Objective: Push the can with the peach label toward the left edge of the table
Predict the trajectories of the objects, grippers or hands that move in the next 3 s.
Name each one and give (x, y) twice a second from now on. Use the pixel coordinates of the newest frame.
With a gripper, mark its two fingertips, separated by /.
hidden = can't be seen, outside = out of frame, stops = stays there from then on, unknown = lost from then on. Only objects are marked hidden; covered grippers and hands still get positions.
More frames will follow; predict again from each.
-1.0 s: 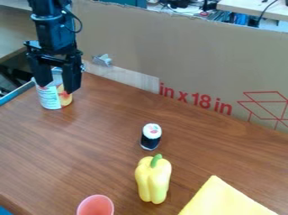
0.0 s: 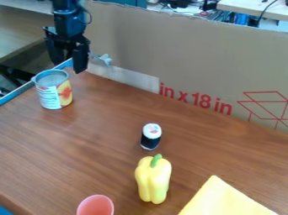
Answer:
can with peach label: (53, 89) (49, 92) (46, 96) (36, 108) (22, 127) (12, 134) (5, 139)
black robot gripper: (57, 65)/(78, 73) (51, 76)/(74, 84) (45, 87)/(70, 95) (34, 99)/(59, 107) (18, 111)/(45, 119) (7, 112)/(33, 119) (0, 112)/(26, 118)

